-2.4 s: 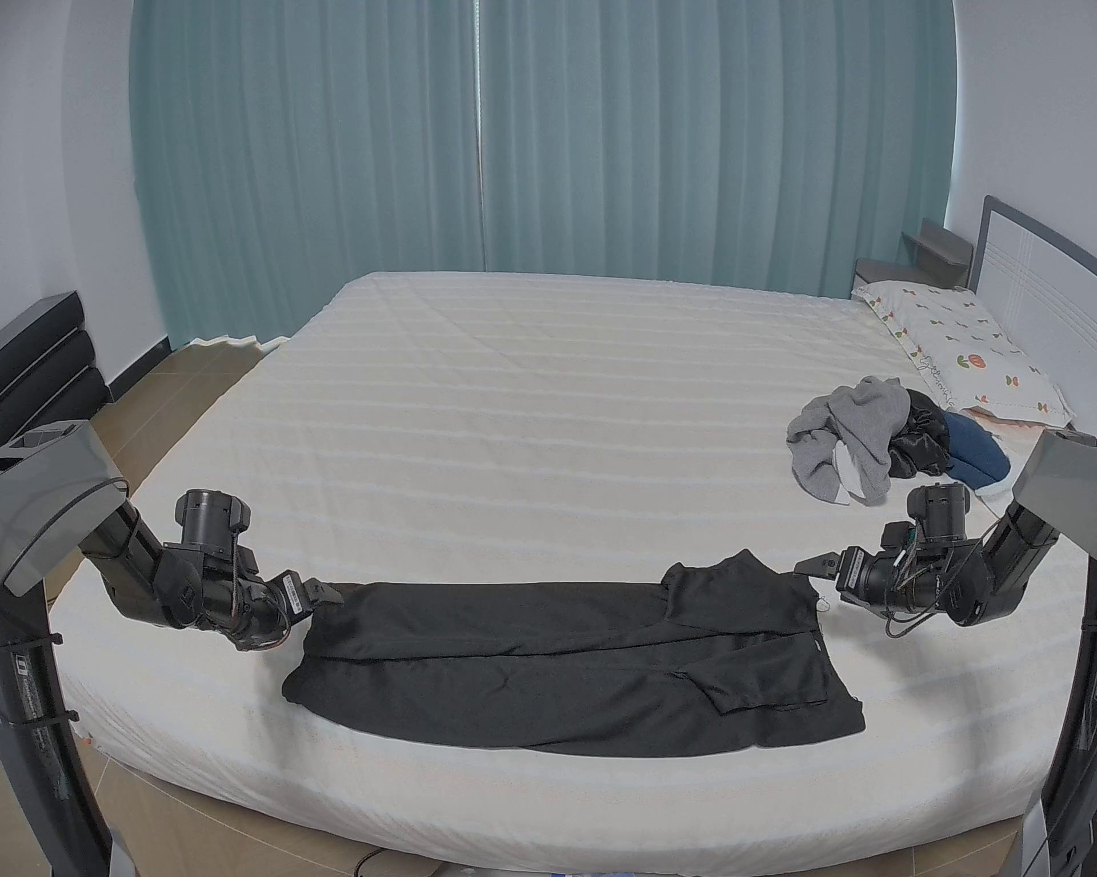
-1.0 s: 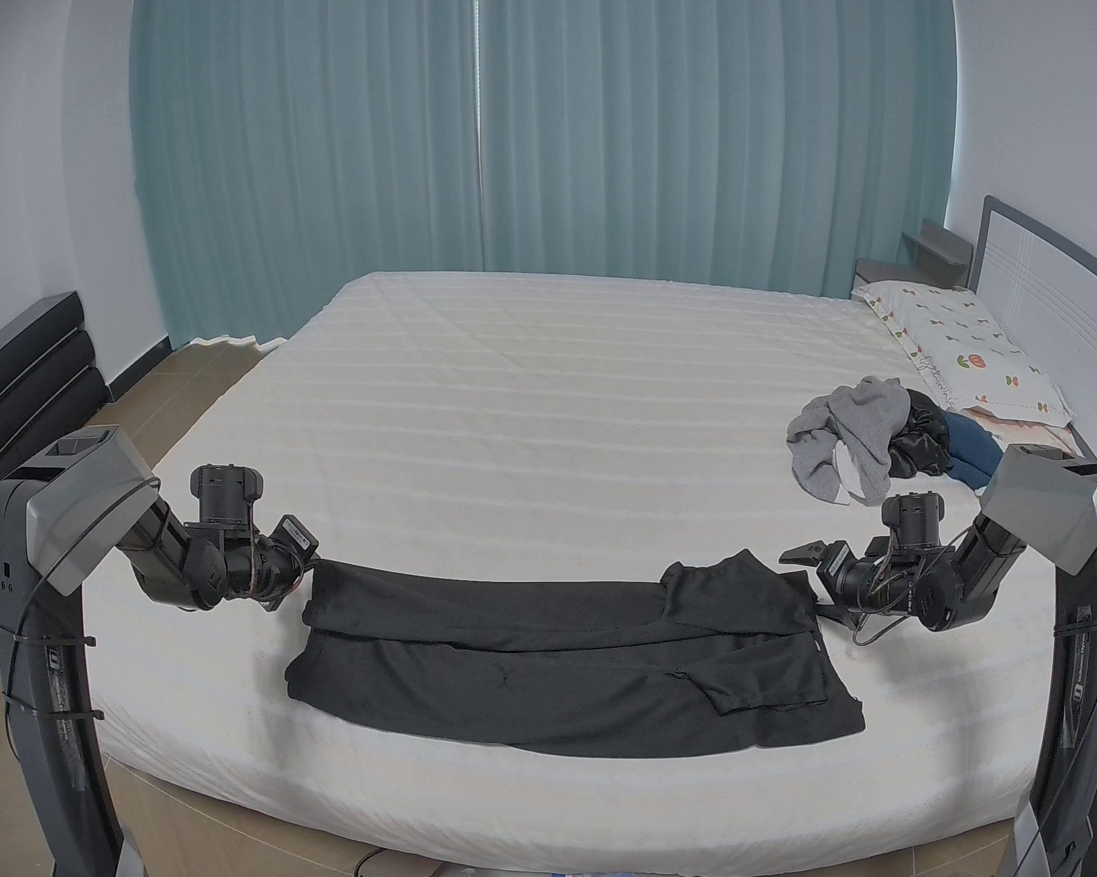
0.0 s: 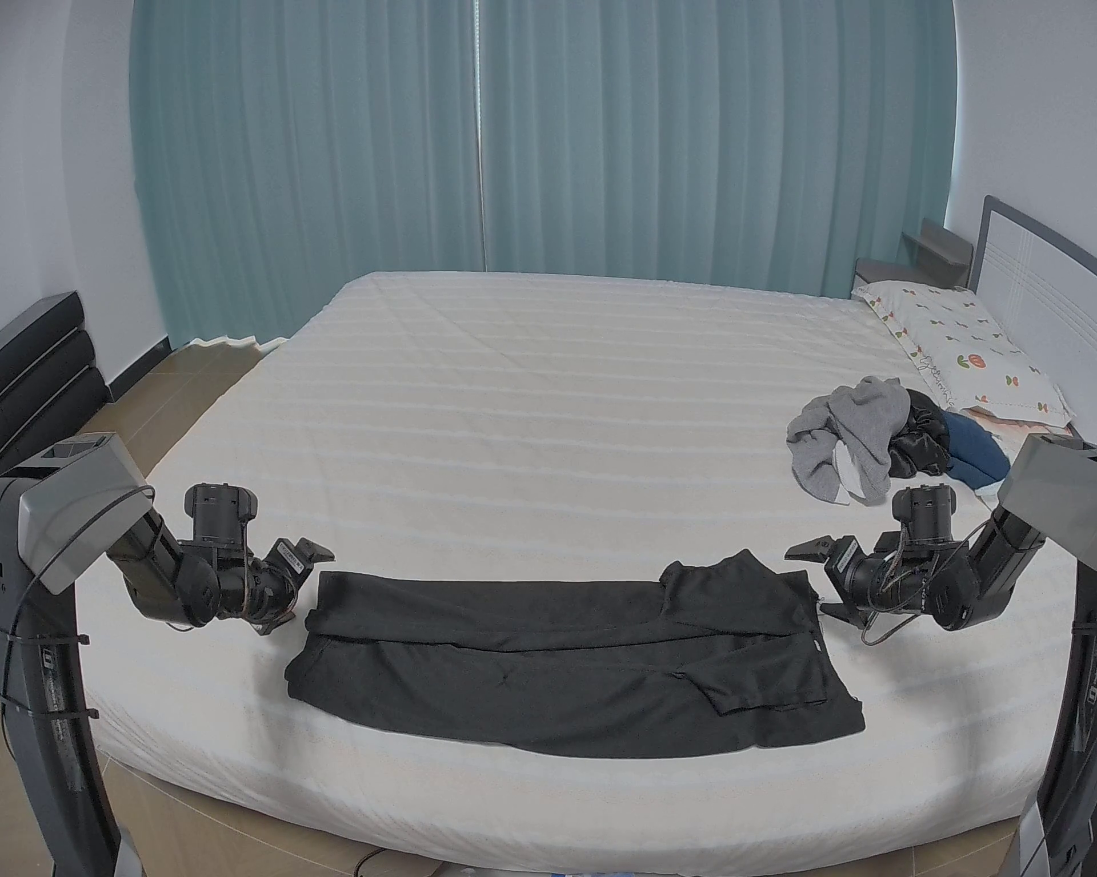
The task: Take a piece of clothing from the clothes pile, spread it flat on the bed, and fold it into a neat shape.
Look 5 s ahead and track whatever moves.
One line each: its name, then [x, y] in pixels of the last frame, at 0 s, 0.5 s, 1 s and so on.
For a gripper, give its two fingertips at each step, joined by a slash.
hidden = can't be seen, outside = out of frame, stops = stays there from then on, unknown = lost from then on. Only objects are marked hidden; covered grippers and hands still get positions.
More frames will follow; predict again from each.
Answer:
black T-shirt: [579, 658] [579, 658] [579, 658] [579, 657] [579, 656] [579, 656] [579, 656] [579, 656] [577, 655] [569, 627] [570, 637]
robot's left gripper: [291, 618]/[330, 564] [286, 624]/[331, 573] [302, 627]/[349, 576] [325, 607]/[327, 604] [314, 570]/[317, 567] [312, 563]/[314, 560] [312, 563]/[314, 560] [312, 562]/[314, 559] [310, 556]/[313, 553] [304, 486]/[306, 483] [304, 515]/[306, 512]
robot's right gripper: [791, 547]/[824, 599] [794, 539]/[828, 592] [787, 533]/[823, 586] [766, 547]/[807, 603] [748, 573]/[795, 626] [743, 570]/[786, 628] [739, 574]/[780, 631] [746, 574]/[780, 622] [765, 590]/[767, 593] [764, 500]/[766, 504] [771, 536]/[774, 539]

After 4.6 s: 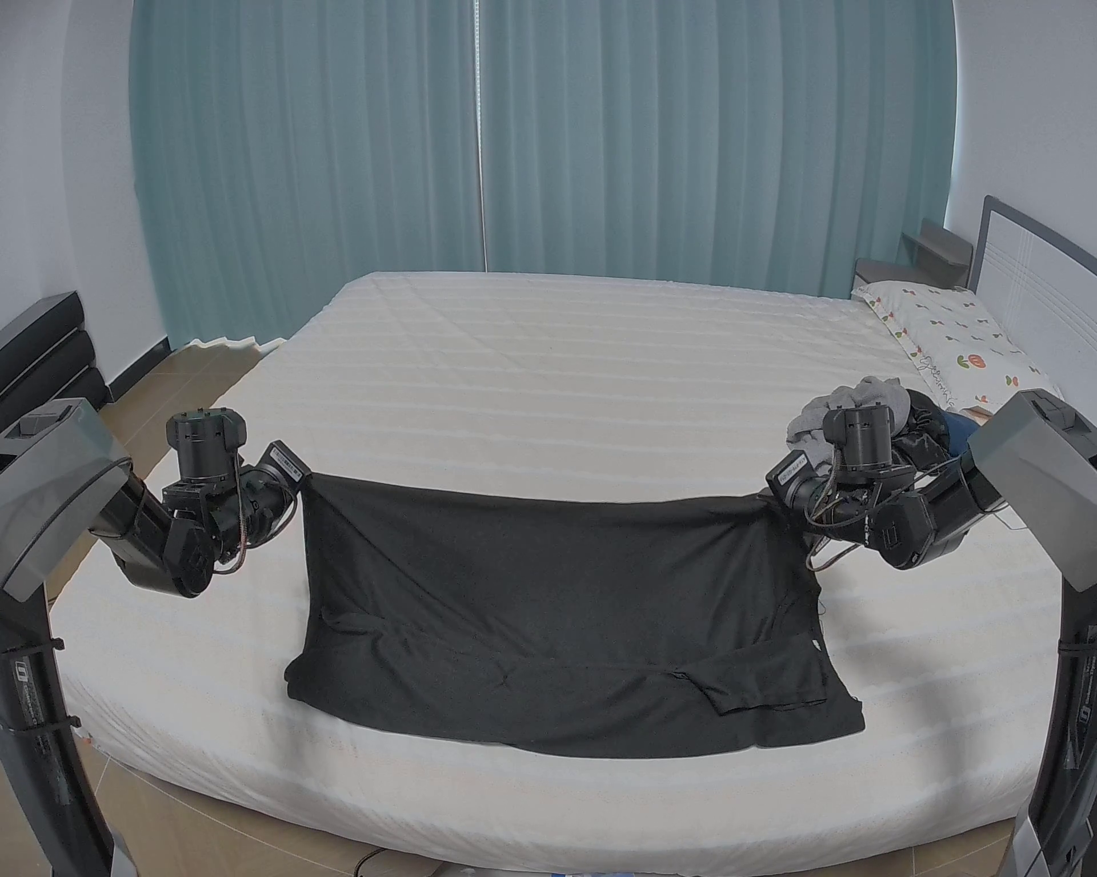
black T-shirt: [567, 620] [571, 641] [578, 656] [578, 658] [579, 658] [579, 657] [579, 656] [579, 656] [579, 656] [579, 656] [579, 644]
robot's left gripper: [300, 472]/[302, 469] [303, 534]/[306, 531] [307, 594]/[310, 592] [305, 622]/[324, 610] [283, 616]/[335, 574] [301, 592]/[346, 550] [316, 566]/[318, 564] [315, 567]/[317, 564] [306, 581]/[328, 555] [287, 614]/[325, 562] [282, 632]/[320, 580]
robot's right gripper: [766, 484]/[768, 487] [772, 550]/[775, 553] [770, 593]/[773, 596] [762, 608]/[772, 615] [766, 560]/[813, 607] [783, 537]/[821, 590] [776, 543]/[812, 594] [798, 575]/[800, 577] [803, 573]/[810, 582] [796, 542]/[829, 598] [800, 542]/[832, 600]

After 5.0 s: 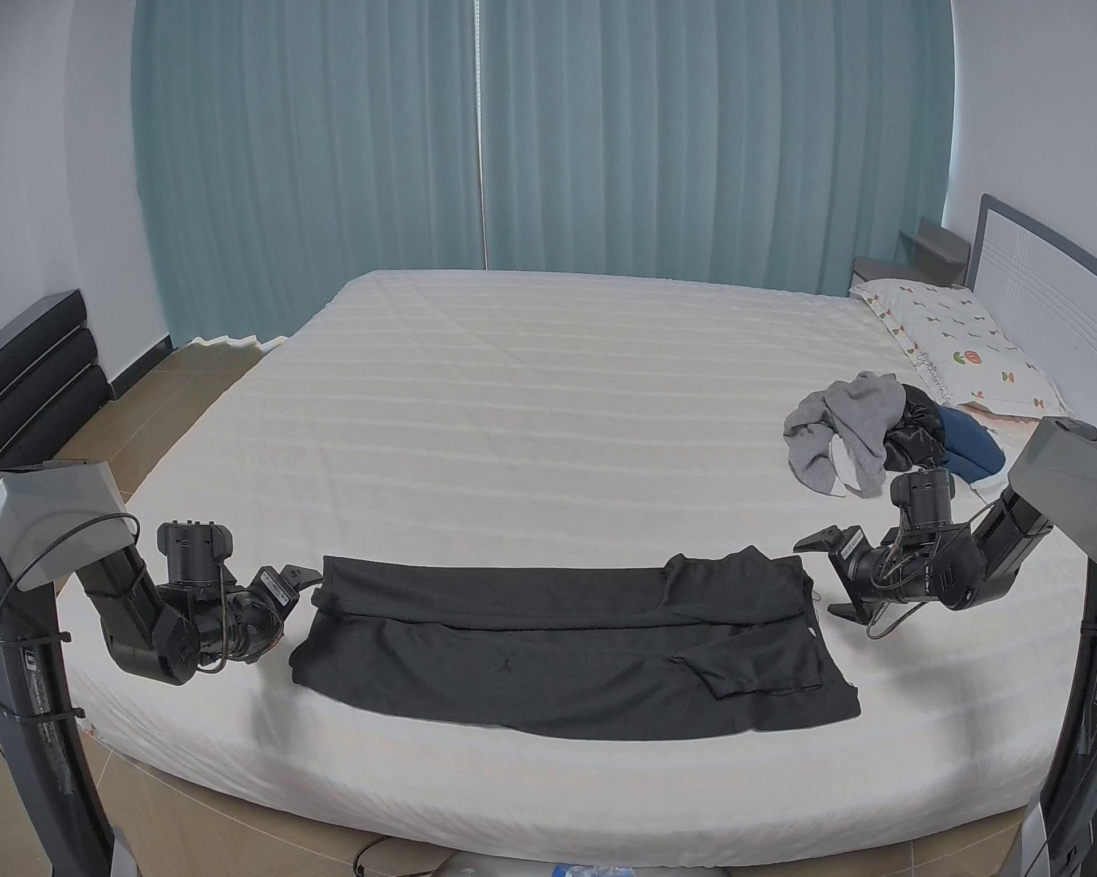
black T-shirt: [579, 644] [578, 626] stops
robot's left gripper: [282, 632]/[320, 580] [295, 644]/[335, 602] [300, 645]/[303, 643] [288, 657]/[313, 639] [279, 660]/[327, 618] [285, 652]/[326, 603] stops
robot's right gripper: [800, 542]/[832, 600] [796, 544]/[828, 601] [783, 549]/[820, 607] [762, 576]/[807, 631] [747, 617]/[795, 669] [741, 614]/[783, 670] [744, 610]/[780, 661] [768, 636]/[770, 639] [760, 632]/[780, 658] [776, 589]/[819, 642] [775, 587]/[818, 636]

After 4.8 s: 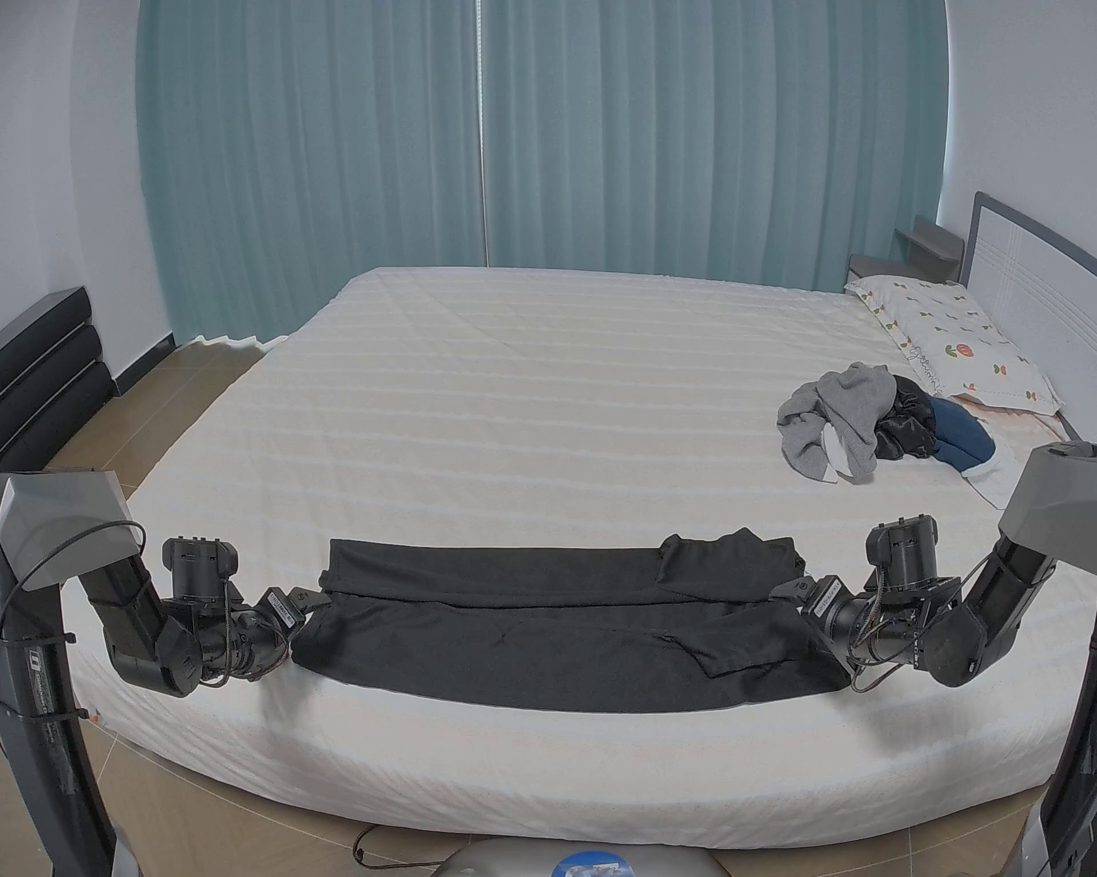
black T-shirt: [578, 622] [578, 622] [578, 622] [578, 622] [578, 631] [578, 649] stops
robot's left gripper: [286, 651]/[327, 602] [286, 651]/[327, 602] [286, 651]/[327, 602] [282, 641]/[324, 592] [274, 629]/[314, 579] [275, 624]/[315, 573] [294, 616]/[343, 581] [305, 624]/[359, 597] [330, 627]/[347, 619] [334, 618]/[339, 615] [334, 610]/[339, 607]
robot's right gripper: [777, 585]/[820, 637] [793, 623]/[799, 629] [802, 627]/[805, 629] [786, 610]/[828, 651] [807, 567]/[846, 621] [809, 557]/[841, 616] [804, 566]/[833, 626] [801, 571]/[831, 631] [799, 573]/[829, 633] [803, 570]/[833, 630] [812, 559]/[837, 622]

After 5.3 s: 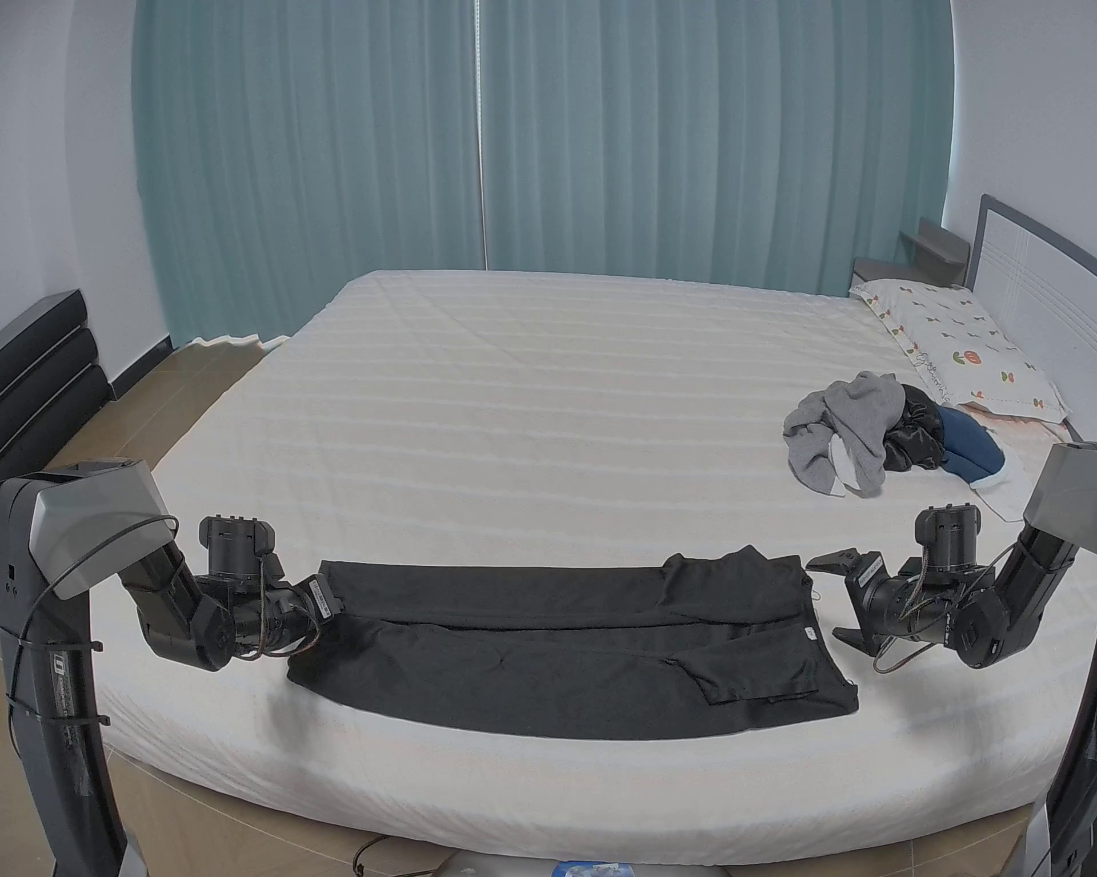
black T-shirt: [576, 644] [571, 638] [547, 637] [511, 640] [482, 646] [474, 652] [475, 640] [478, 618] [466, 615] [442, 622] [437, 623]
robot's left gripper: [334, 608]/[339, 605] [336, 590]/[340, 586] [342, 586]/[347, 583] [369, 578]/[374, 575] [429, 552]/[435, 548] [481, 570]/[487, 566] [473, 579]/[479, 576] [472, 571]/[478, 568] [495, 561]/[502, 557] [490, 565]/[505, 558] [457, 587]/[527, 543]

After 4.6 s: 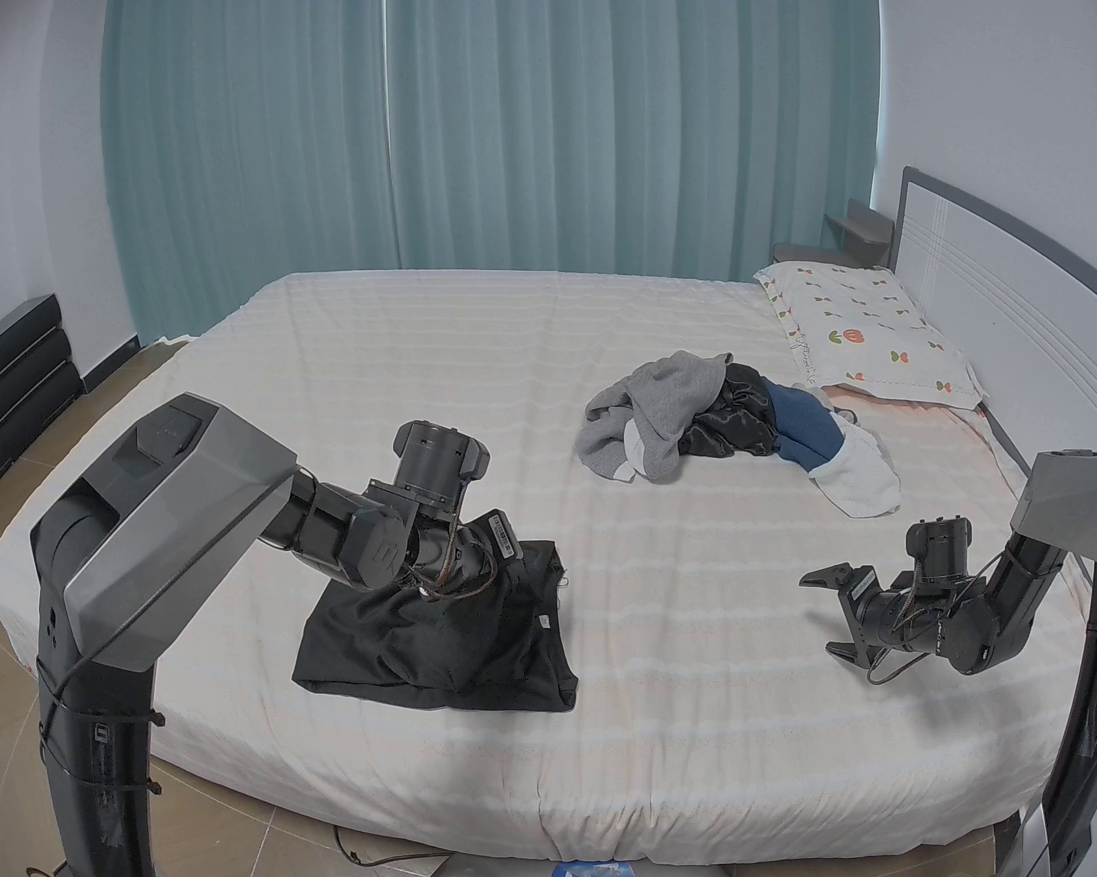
black T-shirt: [437, 623] [437, 623] [437, 623] [453, 623] [525, 623] [601, 623] [640, 628] stops
robot's left gripper: [480, 572]/[516, 553] [450, 597]/[519, 553] [394, 618]/[446, 558] [350, 633]/[388, 566] [343, 630]/[377, 561] [355, 626]/[389, 561] stops
robot's right gripper: [807, 574]/[832, 637] [807, 575]/[832, 638] [805, 577]/[830, 639] [784, 575]/[814, 636] [709, 592]/[766, 634] [652, 607]/[731, 618] [670, 614]/[751, 612] [723, 635]/[801, 632] [779, 652]/[854, 655] [729, 594]/[801, 613] [643, 593]/[714, 616]

